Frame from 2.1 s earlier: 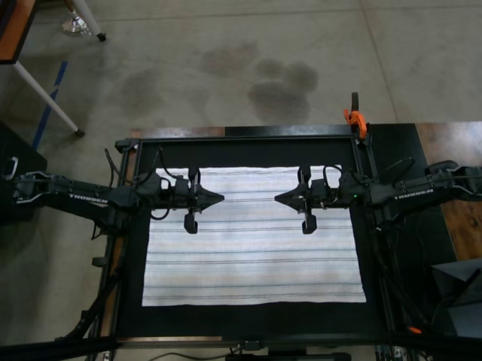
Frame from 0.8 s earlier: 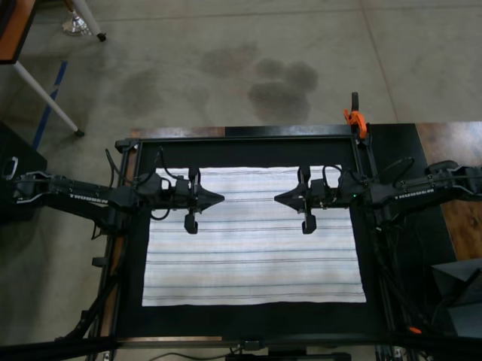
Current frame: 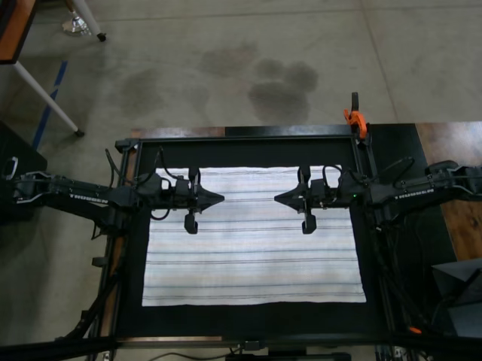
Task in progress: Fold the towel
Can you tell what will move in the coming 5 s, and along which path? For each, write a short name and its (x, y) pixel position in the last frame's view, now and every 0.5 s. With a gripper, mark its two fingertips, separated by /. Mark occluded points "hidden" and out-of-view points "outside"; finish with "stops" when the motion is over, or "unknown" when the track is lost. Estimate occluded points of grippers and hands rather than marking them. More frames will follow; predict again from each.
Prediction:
left gripper: (224, 197)/(224, 199) (224, 197)/(224, 199) (224, 197)/(224, 199) (221, 199)/(221, 201) (194, 204)/(194, 207) (158, 202)/(161, 205) (155, 191)/(159, 197) (154, 188)/(161, 196) (153, 185)/(162, 196) stops

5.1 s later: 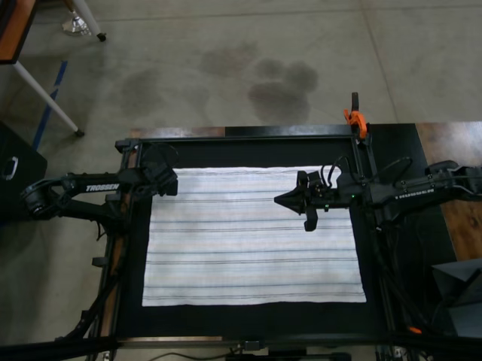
white striped towel: (252, 236) (252, 236) (255, 236) (258, 236) (264, 237) (270, 238) (277, 239) (285, 238) stops
left gripper: (153, 183)/(161, 196) (159, 193)/(162, 197) (170, 186)/(172, 189) (181, 178)/(182, 181) (204, 183)/(205, 186) (228, 188)/(228, 191) (253, 193)/(253, 196) (279, 197)/(279, 200) (291, 195)/(289, 202) (303, 193)/(298, 204) (282, 186)/(273, 202)
right gripper: (274, 199)/(274, 201) (274, 199)/(274, 201) (275, 197)/(275, 200) (276, 196)/(276, 199) (276, 196)/(276, 198) (277, 195)/(277, 197) (280, 194)/(280, 196) (288, 193)/(288, 195) (289, 193)/(289, 195) (290, 193)/(290, 195) (290, 200)/(290, 202)

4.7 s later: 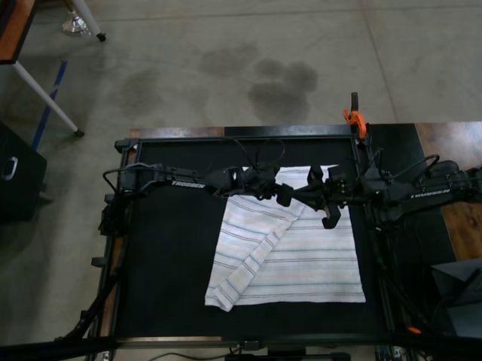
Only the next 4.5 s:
left gripper: (307, 192)/(301, 205) (266, 182)/(255, 200) (223, 180)/(212, 199) (224, 181)/(212, 199) stops
right gripper: (290, 193)/(290, 195) (289, 205)/(289, 207) (281, 223)/(281, 226) (293, 213)/(293, 217) (303, 204)/(303, 211) (304, 201)/(304, 211) (305, 199)/(305, 210) (304, 202)/(304, 208) (304, 200)/(304, 203) (312, 184)/(312, 187)

